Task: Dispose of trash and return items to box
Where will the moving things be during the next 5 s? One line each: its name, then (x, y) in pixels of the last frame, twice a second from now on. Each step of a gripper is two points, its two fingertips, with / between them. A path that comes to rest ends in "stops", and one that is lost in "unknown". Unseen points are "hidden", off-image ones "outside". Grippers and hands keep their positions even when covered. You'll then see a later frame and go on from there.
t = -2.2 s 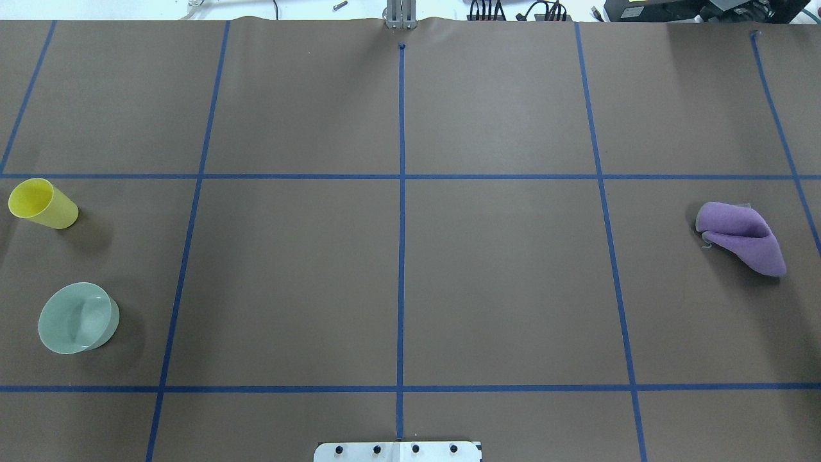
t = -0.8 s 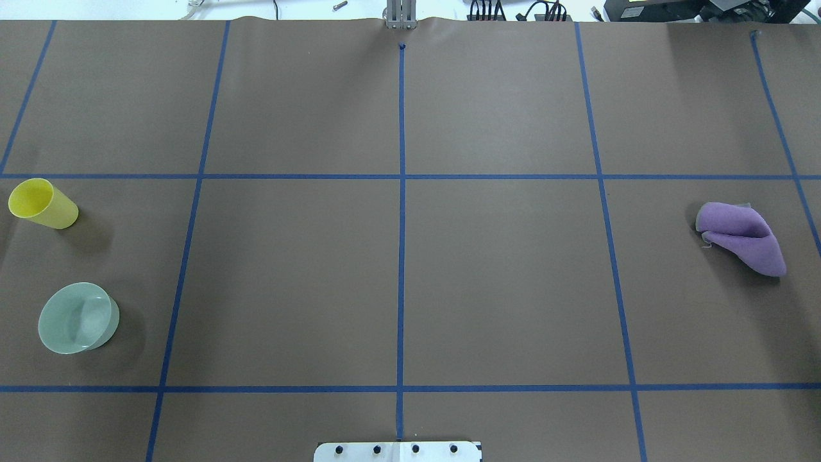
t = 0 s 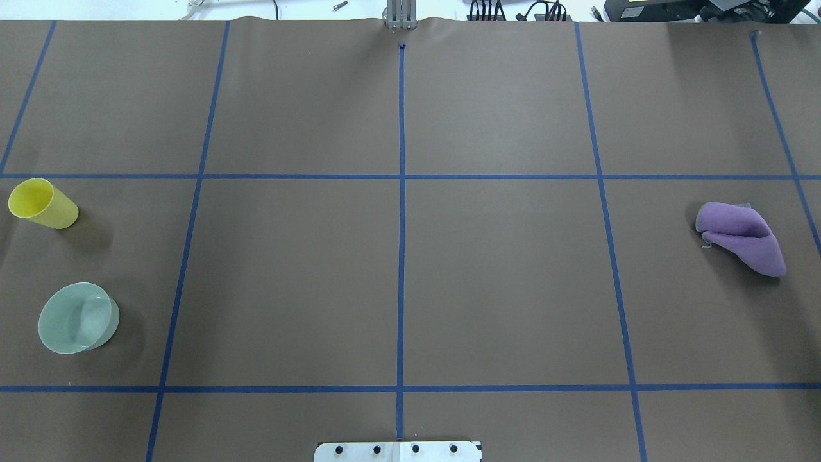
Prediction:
left gripper: outside outside outside (49, 279)/(40, 277) (63, 292)/(53, 289) (62, 298)/(47, 295) (59, 304)/(39, 300) (57, 310)/(42, 306) outside outside outside

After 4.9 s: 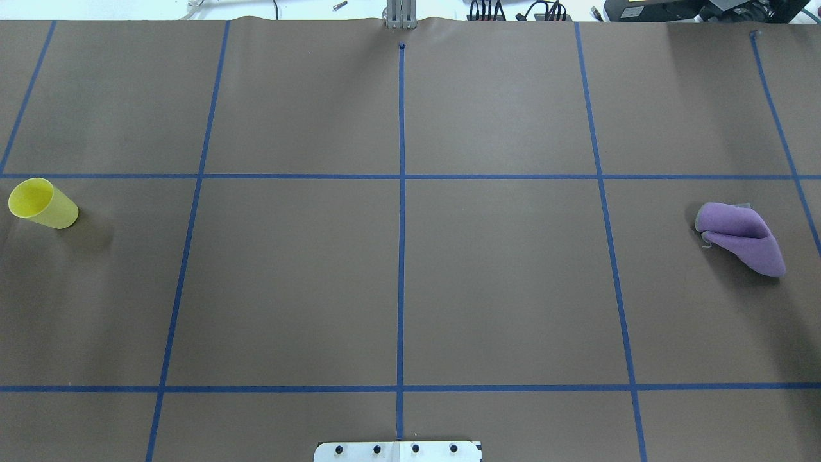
yellow cup: (42, 204) (42, 204) (42, 204) (42, 204) (42, 204) (42, 204) (42, 204) (43, 204) (47, 203) (21, 187) hidden
left gripper: outside outside outside outside outside (21, 167)/(12, 162) (34, 186)/(22, 181) (31, 197)/(14, 192) (28, 201)/(16, 197) outside outside

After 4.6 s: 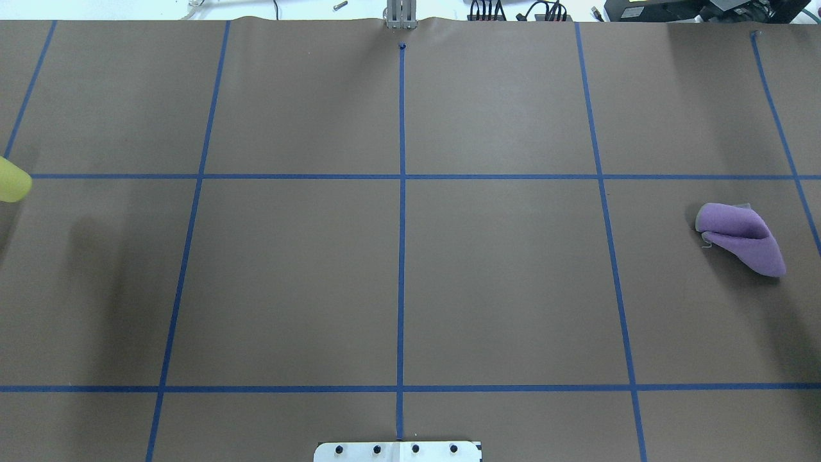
purple cloth: (744, 236) (744, 236) (744, 236) (744, 236) (744, 236) (744, 236) (744, 236) (744, 237) (743, 239) (792, 238) hidden
right gripper: outside outside (810, 219)/(820, 217) (802, 218)/(816, 216) (789, 214)/(805, 212) (763, 213)/(782, 209) (740, 224)/(763, 221) (741, 231)/(756, 229) (759, 228)/(768, 228) outside outside

